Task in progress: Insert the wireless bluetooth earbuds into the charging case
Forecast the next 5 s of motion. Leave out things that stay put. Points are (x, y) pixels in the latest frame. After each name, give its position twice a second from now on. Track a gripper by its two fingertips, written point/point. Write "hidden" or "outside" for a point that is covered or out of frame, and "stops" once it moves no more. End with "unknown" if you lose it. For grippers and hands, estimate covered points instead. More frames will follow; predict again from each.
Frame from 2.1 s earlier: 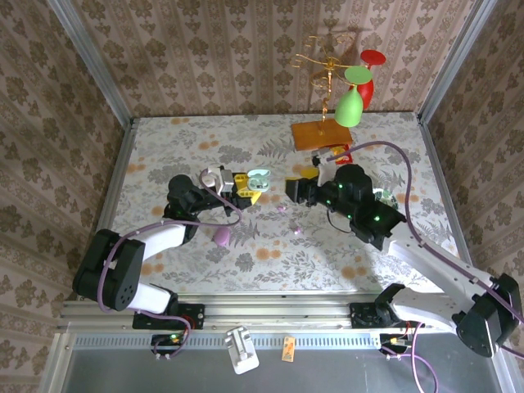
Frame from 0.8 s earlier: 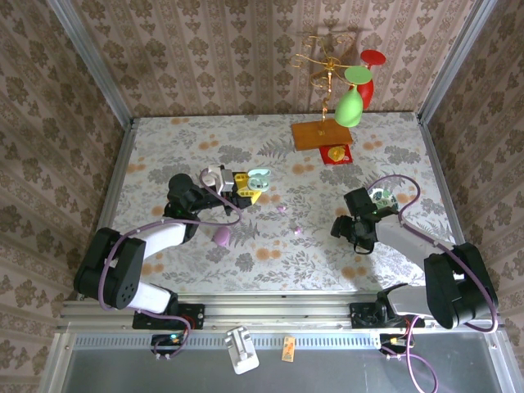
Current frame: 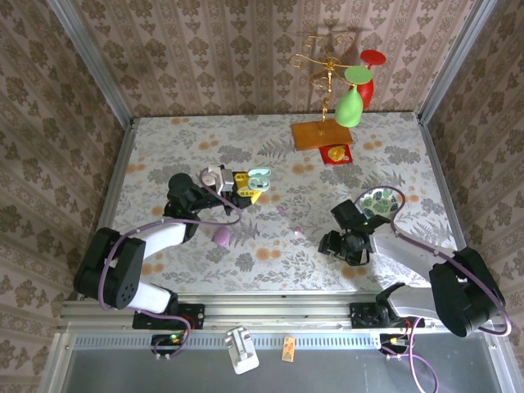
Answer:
mint green earbud: (331, 262) (331, 262) (325, 260) (324, 261) (323, 261) (324, 261) (325, 262) (325, 262) (324, 262) (309, 239) (277, 196)
robot's right gripper: (324, 251)/(340, 258) (318, 255)/(336, 260) (313, 259)/(329, 264) (311, 255)/(326, 259) (320, 249)/(330, 252) (322, 255)/(329, 258) (322, 257)/(329, 259) (323, 260)/(329, 262) (324, 260)/(328, 262) (312, 233)/(317, 235) (279, 194)/(283, 194)

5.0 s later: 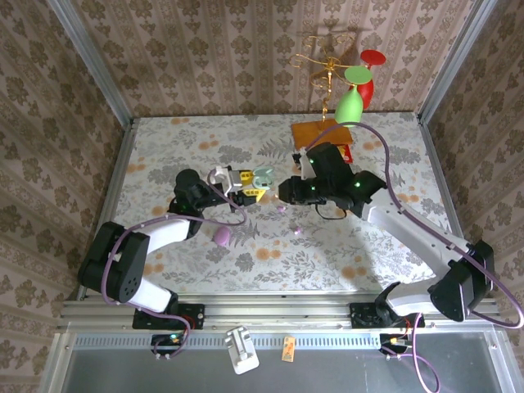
mint green charging case: (263, 179) (265, 181) (267, 184) (267, 185) (267, 185) (266, 185) (266, 184) (265, 182) (264, 173) (261, 169) (263, 167)
mint green earbud: (277, 196) hidden hidden hidden hidden hidden (269, 187) hidden hidden hidden hidden
robot's left gripper: (261, 179)/(264, 188) (264, 182)/(267, 192) (264, 185)/(267, 195) (264, 186)/(267, 196) (265, 186)/(267, 196) (265, 186)/(267, 195) (264, 183)/(266, 193) (263, 179)/(266, 189) (262, 172)/(266, 181) (260, 166)/(264, 175) (255, 163)/(265, 183)
robot's right gripper: (279, 194)/(283, 194) (268, 189)/(272, 189) (264, 186)/(268, 186) (263, 187)/(268, 187) (262, 189)/(268, 188) (259, 187)/(270, 186) (269, 164)/(281, 164) (268, 171)/(283, 171) (265, 171)/(277, 179) (260, 166)/(262, 172) (262, 166)/(264, 170)

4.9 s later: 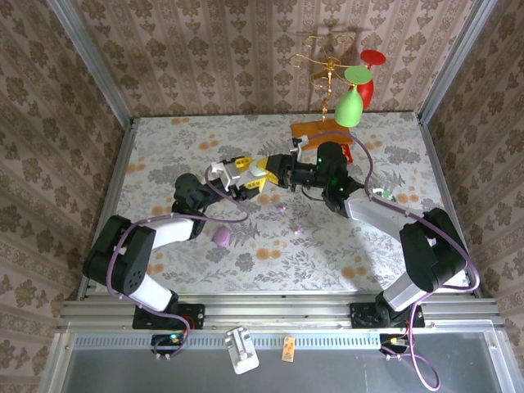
mint green charging case: (259, 168) (279, 161) (278, 173) (281, 172) (283, 172) (283, 172) (283, 172) (283, 172) (283, 172) (283, 172) hidden
purple charging case: (222, 237) (222, 237) (222, 237) (222, 237) (222, 237) hidden hidden (262, 201) (273, 204) (275, 203) (275, 174)
robot's left gripper: (257, 162)/(265, 178) (239, 168)/(256, 190) (221, 188)/(245, 202) (205, 211)/(232, 217) (204, 228)/(231, 233) (213, 237)/(227, 241) (221, 232)/(230, 234) (256, 202)/(261, 209) (269, 200)/(273, 209) (270, 197)/(275, 209) (263, 177)/(276, 203)
robot's right gripper: (260, 165)/(261, 170) (276, 159)/(280, 163) (272, 169)/(277, 173) (276, 166)/(284, 170) (288, 165)/(307, 172) (292, 174)/(312, 180) (293, 170)/(310, 176) (286, 185)/(298, 192) (271, 200)/(279, 206) (273, 200)/(277, 203) (279, 174)/(280, 178)

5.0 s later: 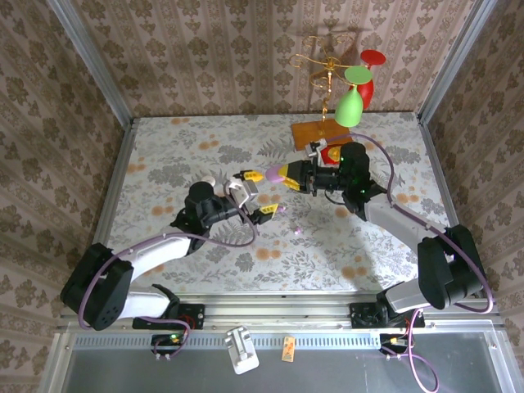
purple charging case: (275, 174) (274, 171) (274, 168) (272, 169) (270, 172) (269, 178) (267, 186) (266, 186) (267, 186) (268, 187) (264, 185)
robot's left gripper: (264, 178)/(277, 204) (270, 160)/(281, 184) (273, 163)/(279, 180) (274, 164)/(278, 177) (274, 168)/(278, 178) (266, 180)/(269, 189) (266, 187)/(269, 195) (266, 186)/(269, 195) (269, 192)/(271, 201) (269, 191)/(271, 200) (264, 189)/(266, 198)
robot's right gripper: (279, 174)/(280, 178) (279, 166)/(279, 171) (279, 167)/(278, 171) (277, 168)/(277, 172) (279, 168)/(280, 176) (275, 187)/(289, 179) (273, 190)/(287, 179) (273, 187)/(288, 177) (275, 174)/(291, 164) (275, 169)/(292, 160) (293, 163)/(311, 159)

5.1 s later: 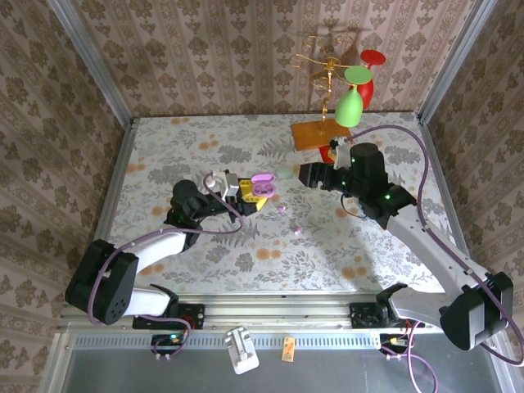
robot's right gripper: (299, 168)/(318, 167) (297, 204)/(311, 206) (294, 216)/(303, 218) (296, 225)/(303, 227) (297, 226)/(302, 228) (297, 227)/(302, 230) (295, 227)/(301, 229) (294, 228)/(299, 230) (292, 228)/(297, 231) (291, 229)/(295, 231) (295, 226)/(298, 227)

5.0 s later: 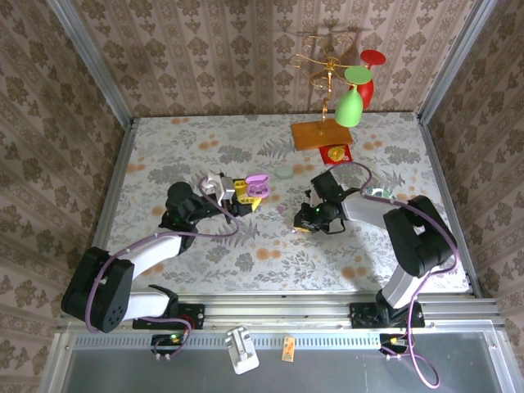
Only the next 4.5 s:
purple charging case: (258, 186) (259, 186) (260, 186) (268, 188) stops
purple earbud: (294, 230) (306, 218) hidden (286, 199) hidden hidden hidden hidden hidden hidden
robot's left gripper: (257, 188)/(260, 197) (257, 188)/(260, 198) (258, 188)/(261, 197) (266, 189)/(269, 198) stops
robot's right gripper: (295, 226)/(298, 227) (316, 212)/(318, 212) (318, 211)/(320, 211) (290, 192)/(292, 192) (270, 185)/(271, 185) (266, 190)/(267, 190) (263, 191)/(268, 191) (262, 190)/(267, 189) (265, 192)/(269, 191) (266, 190)/(271, 190)

